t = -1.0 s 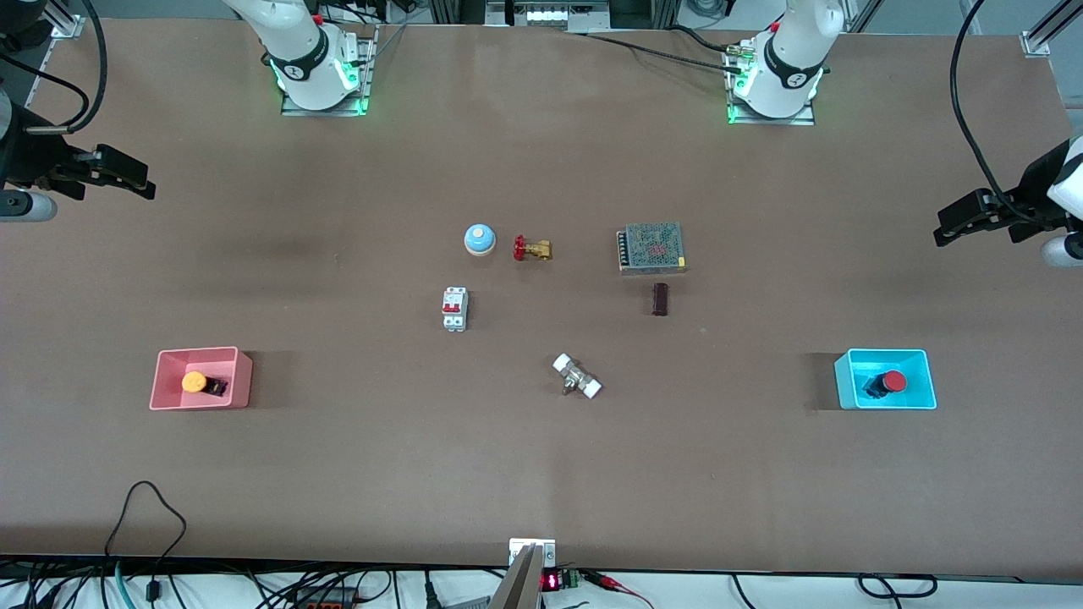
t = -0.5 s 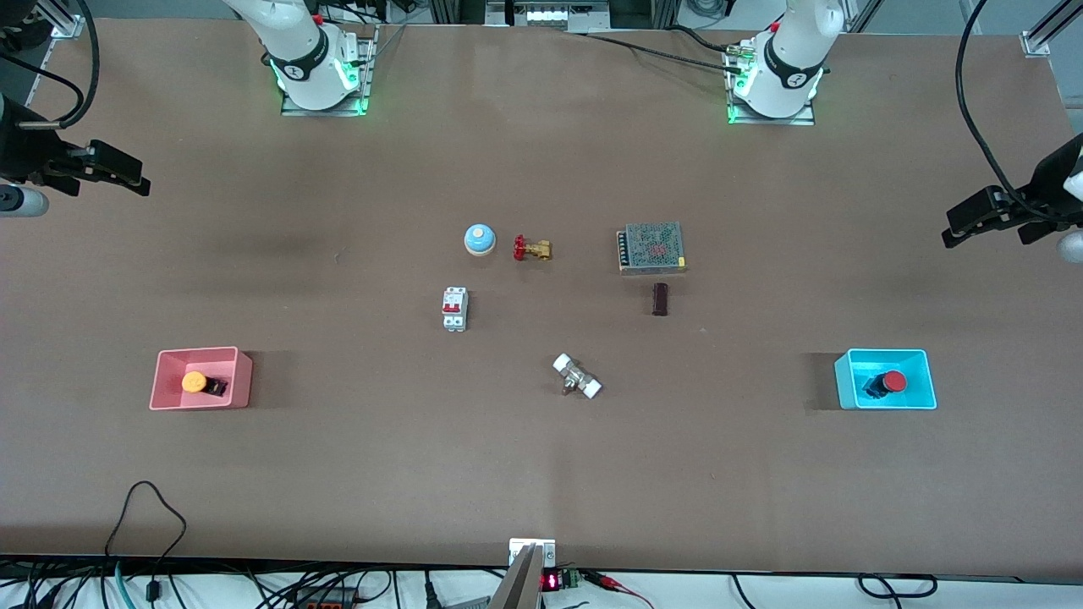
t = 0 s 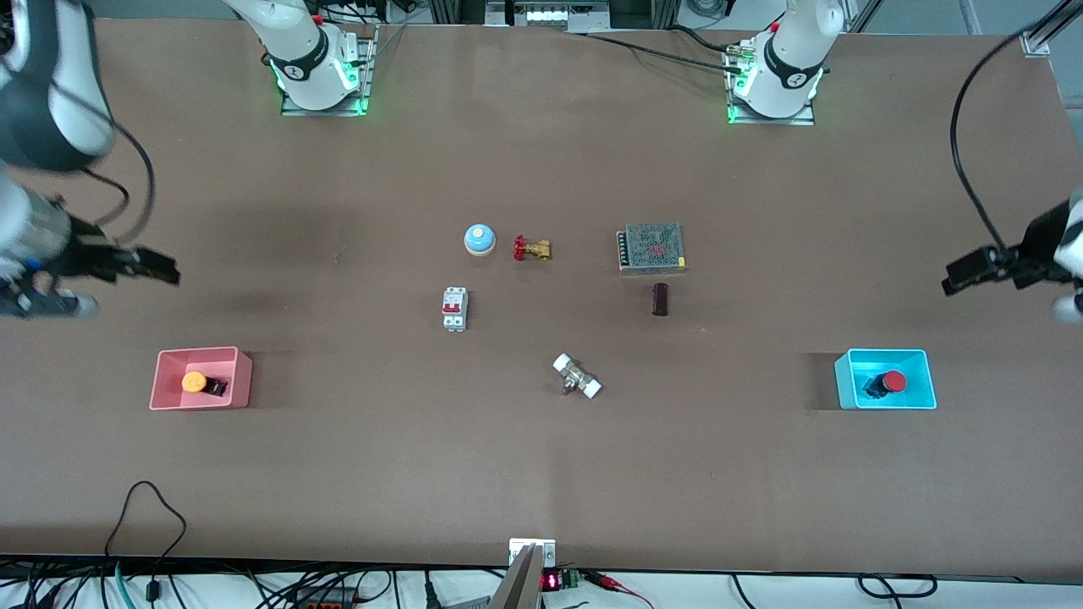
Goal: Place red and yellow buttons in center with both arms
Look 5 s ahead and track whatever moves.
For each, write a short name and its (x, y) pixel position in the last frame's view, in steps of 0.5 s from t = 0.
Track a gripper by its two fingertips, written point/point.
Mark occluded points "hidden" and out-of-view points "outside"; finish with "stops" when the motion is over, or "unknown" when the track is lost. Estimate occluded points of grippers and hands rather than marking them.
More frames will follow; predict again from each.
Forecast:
yellow push button: (203, 384) (203, 384) (203, 384) (203, 384) (203, 384) (202, 384) (196, 382) (185, 363) (297, 346) (365, 345) (377, 344)
red push button: (887, 384) (887, 384) (887, 384) (887, 384) (887, 384) (888, 383) (891, 376) (857, 362) (791, 349) (721, 350) (711, 350)
robot's left gripper: (946, 291)/(1011, 285) (918, 345)/(974, 341) (901, 359)/(952, 354) (883, 378)/(931, 374) (872, 382)/(914, 379) (878, 381)/(899, 380) (893, 370)/(915, 369) (865, 355)/(887, 353) (779, 342)/(800, 337) (710, 346)/(730, 340) (697, 351)/(720, 343)
robot's right gripper: (117, 278)/(174, 280) (159, 348)/(211, 346) (173, 382)/(222, 375) (174, 388)/(222, 379) (171, 388)/(219, 377) (186, 386)/(212, 381) (182, 388)/(202, 384) (154, 363)/(175, 358) (291, 351)/(311, 345) (356, 346)/(374, 341) (371, 343)/(390, 339)

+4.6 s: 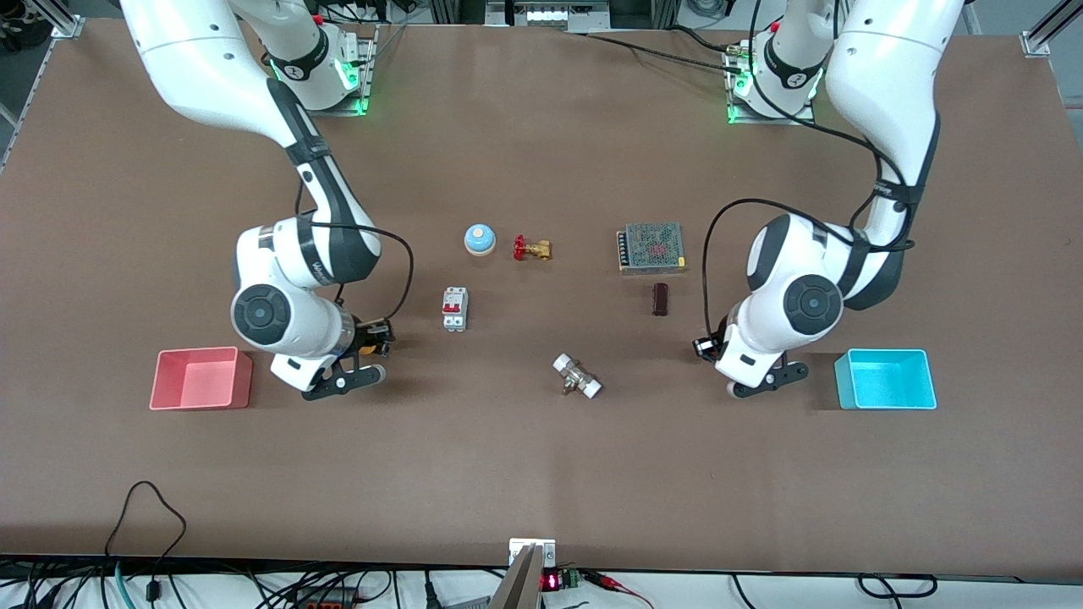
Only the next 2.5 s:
robot's left gripper: (705, 347)/(724, 341) (697, 351)/(721, 344) (716, 362)/(755, 348) (789, 335)/(841, 324) (879, 287)/(940, 284) (949, 226)/(1018, 225)
robot's right gripper: (359, 347)/(377, 342) (370, 343)/(392, 338) (352, 345)/(399, 338) (281, 310)/(338, 308) (193, 291)/(254, 295) (67, 252)/(131, 252)

